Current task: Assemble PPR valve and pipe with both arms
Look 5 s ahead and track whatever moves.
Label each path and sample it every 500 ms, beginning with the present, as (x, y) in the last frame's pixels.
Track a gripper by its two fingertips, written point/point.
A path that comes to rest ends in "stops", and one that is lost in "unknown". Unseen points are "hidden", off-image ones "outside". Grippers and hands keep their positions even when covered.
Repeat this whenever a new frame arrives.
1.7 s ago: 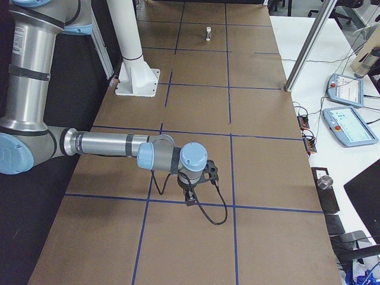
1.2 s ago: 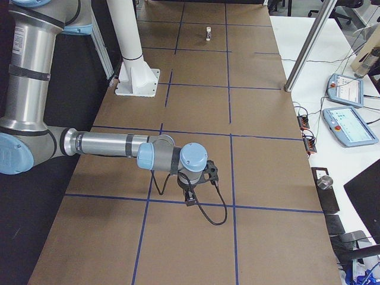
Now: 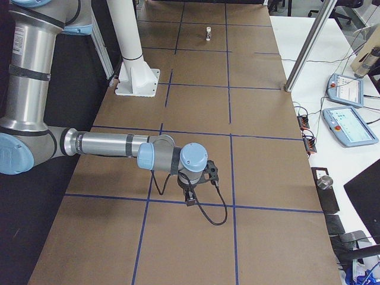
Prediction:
white PPR valve with red handle: (208, 34) (208, 34) (208, 34) (208, 34) (208, 34) (210, 34) (211, 39) (211, 54) (210, 69) (209, 76) (207, 78)
robot's left gripper: (213, 2)/(212, 7) (211, 15)/(210, 20) (207, 26)/(207, 31) (206, 28)/(206, 34) (206, 31)/(206, 34) (207, 31)/(207, 33) (209, 34)/(211, 37) (206, 49)/(209, 51) (209, 66)/(213, 68) (207, 73)/(210, 75) (205, 74)/(208, 76)

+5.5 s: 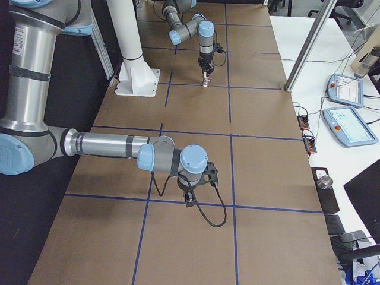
short metal pipe fitting: hidden hidden hidden hidden hidden hidden hidden (201, 162) (201, 162) (202, 162) (205, 152)
robot's left gripper: (204, 75)/(208, 78) (203, 72)/(208, 77) (201, 58)/(205, 66) (206, 39)/(205, 47) (213, 14)/(209, 21) outside/(205, 3) outside/(204, 1) stops
robot's right gripper: (182, 180)/(187, 201) (182, 180)/(187, 201) (183, 180)/(187, 201) (185, 179)/(190, 199) (192, 170)/(199, 189) (199, 158)/(205, 177) (198, 150)/(203, 167) (194, 151)/(198, 166) (194, 153)/(199, 167) (197, 157)/(200, 165) (198, 158)/(199, 162)

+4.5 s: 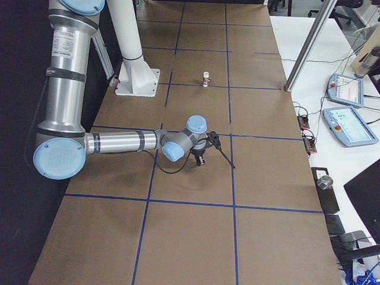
short metal pipe fitting: (202, 162) (206, 151) (210, 141) (210, 106) (209, 80) (208, 75) (207, 71) stops
robot's right gripper: (197, 157)/(200, 165) (198, 157)/(199, 161) (206, 140)/(207, 144) (210, 101)/(210, 105) (208, 75)/(208, 78) (207, 67)/(207, 70) (205, 68)/(205, 71) (206, 68)/(206, 71) (205, 69)/(205, 72) stops

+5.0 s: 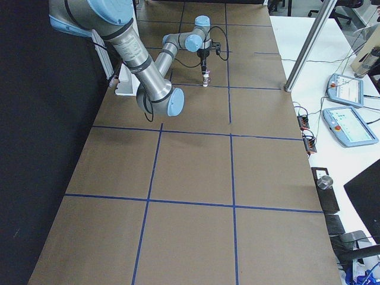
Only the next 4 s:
robot's right gripper: (204, 70)/(204, 74) (204, 66)/(204, 75) (208, 65)/(209, 74) (218, 72)/(221, 83) (219, 102)/(227, 114) (208, 146)/(220, 160) (180, 181)/(189, 200) (173, 186)/(180, 206) (173, 185)/(179, 206)

